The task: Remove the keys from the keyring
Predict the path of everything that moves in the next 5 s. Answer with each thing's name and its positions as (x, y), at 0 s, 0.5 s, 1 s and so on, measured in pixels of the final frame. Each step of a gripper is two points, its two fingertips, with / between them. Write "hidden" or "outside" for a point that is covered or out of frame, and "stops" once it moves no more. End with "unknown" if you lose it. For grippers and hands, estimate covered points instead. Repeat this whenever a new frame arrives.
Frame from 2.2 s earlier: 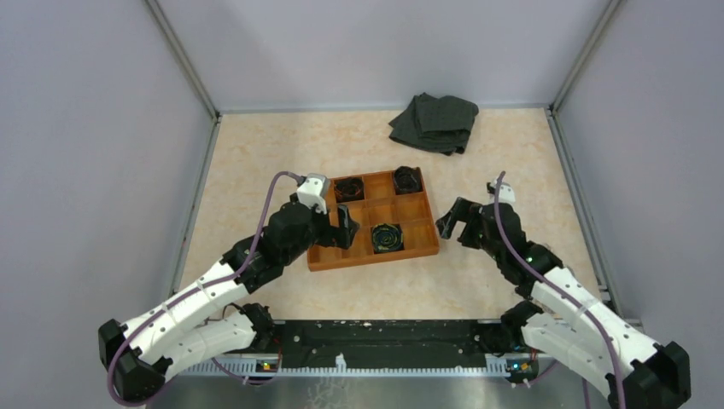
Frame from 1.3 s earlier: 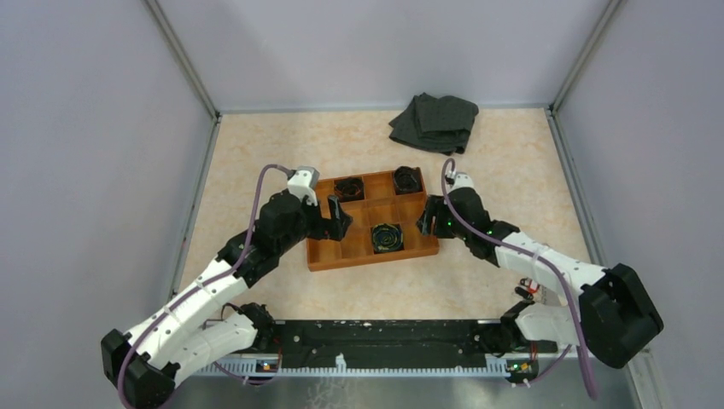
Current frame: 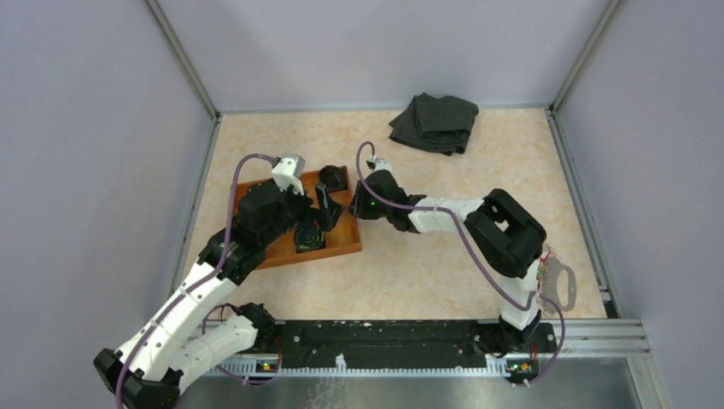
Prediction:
orange wooden compartment tray: (293, 218) (267, 222) (249, 225) stops
metal keyring plate with tagged keys: (552, 282) (552, 282) (552, 282) (552, 282) (552, 282) (552, 282) (552, 282) (529, 264) (476, 226) (408, 224) (402, 225)
robot's left gripper: (313, 200)/(342, 205) (303, 197)/(334, 201) (306, 198)/(336, 203) (323, 202)/(349, 211) (336, 210)/(359, 222) (342, 214)/(363, 228) (345, 215)/(365, 229) (345, 215)/(365, 229) (335, 209)/(360, 218) (331, 215)/(356, 218) (349, 249)/(368, 243)
robot's right gripper: (347, 210)/(354, 210) (310, 213)/(316, 214) (310, 209)/(325, 211) (387, 203)/(412, 210) (484, 207)/(510, 229) (546, 232)/(562, 263) (553, 240)/(565, 273) (539, 229)/(550, 259) (437, 196)/(459, 214) (397, 222)/(425, 229) (414, 213)/(440, 215)

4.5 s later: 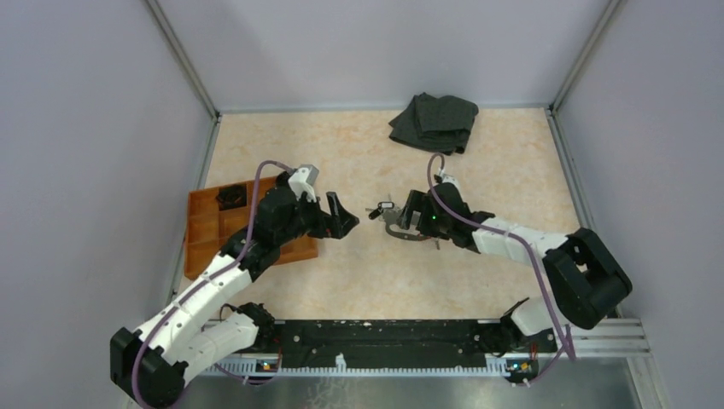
metal keyring plate with tagged keys: (405, 225) (402, 225) (395, 231) (390, 236) (390, 236) (389, 238) (386, 238) (382, 237) (379, 236) (379, 232) (378, 228)
robot's left gripper: (332, 217)/(357, 219) (349, 249)/(368, 243) (342, 246)/(361, 239) (348, 236)/(368, 232) (360, 240)/(370, 237) (368, 237)/(371, 236) (370, 236)/(372, 235) (358, 231)/(368, 228) (363, 238)/(370, 232) (372, 233)/(375, 228) (379, 231)/(380, 229)
robot's right gripper: (398, 222)/(425, 229) (412, 213)/(439, 216) (383, 252)/(410, 251) (403, 220)/(429, 222) (402, 226)/(423, 229) (389, 232)/(405, 237) (391, 241)/(394, 243) (389, 241)/(390, 241) (384, 235)/(384, 236) stops

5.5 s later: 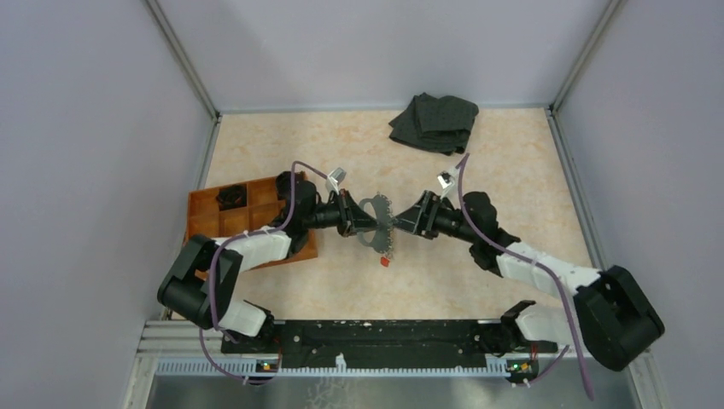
metal keyring plate with tagged keys: (378, 225) (376, 212) (376, 203) (378, 200) (380, 201) (382, 202) stops
robot's left gripper: (382, 224)/(382, 224) (381, 211)/(381, 211) (381, 201)/(381, 201) (384, 199)/(384, 199) (386, 200)/(386, 200) (388, 201)/(388, 201) (389, 202)/(389, 202) (390, 202)/(390, 202) (391, 203)/(391, 203) (390, 205)/(390, 205) (388, 209)/(388, 209)
robot's right gripper: (388, 221)/(398, 225) (404, 214)/(419, 202) (399, 269)/(405, 242) (395, 262)/(400, 243) (390, 258)/(395, 243) (386, 255)/(391, 241) (384, 253)/(388, 241) (382, 251)/(385, 242) (383, 248)/(383, 246) (380, 245)/(381, 244) (385, 251)/(386, 250)

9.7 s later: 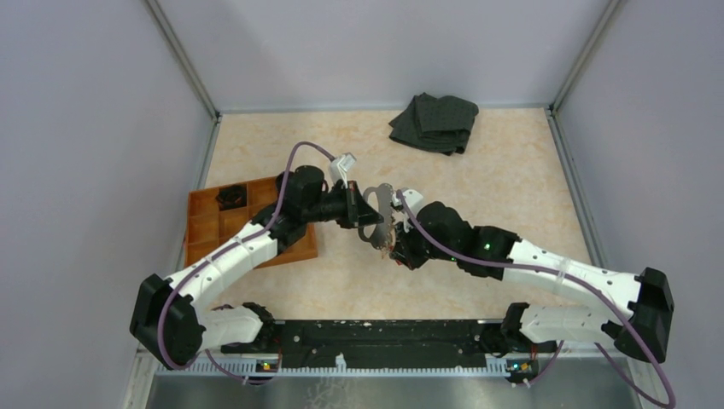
metal keyring plate with tagged keys: (379, 217) (379, 215) (380, 219) (378, 217) (377, 214) (375, 220) (376, 226) (376, 236) (383, 251) (391, 268) (397, 290)
robot's left gripper: (383, 218)/(383, 218) (384, 215)/(384, 215) (386, 221)/(386, 221) (386, 221)/(386, 221) (381, 214)/(381, 214) (379, 222)/(379, 222) (377, 224)/(381, 224) (369, 227)/(379, 229) (362, 226)/(374, 233) (380, 234)/(384, 250) (385, 246)/(387, 260)

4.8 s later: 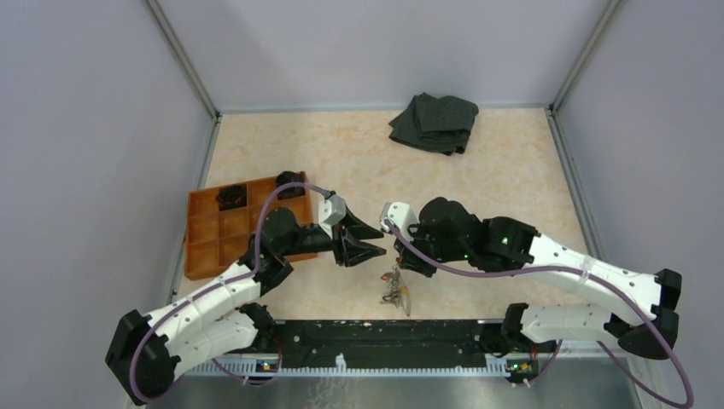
metal keyring plate with tagged keys: (397, 291) (398, 287) (398, 285) (398, 284) (398, 284) (398, 285) (398, 286) (395, 287) (400, 278) stops
robot's left gripper: (384, 236)/(386, 250) (392, 250)/(392, 266) (399, 258)/(400, 271) (401, 263)/(401, 267) (401, 266)/(401, 266) (402, 269)/(402, 269) (398, 268)/(398, 268) (393, 263)/(394, 266) (396, 253)/(398, 262) stops
robot's right gripper: (400, 263)/(400, 263) (404, 261)/(404, 260) (403, 263)/(403, 263) (402, 264)/(403, 263) (404, 263)/(404, 262) (409, 262)/(409, 262) (409, 263)/(409, 262) (410, 262)/(410, 261) (413, 252)/(414, 252) stops

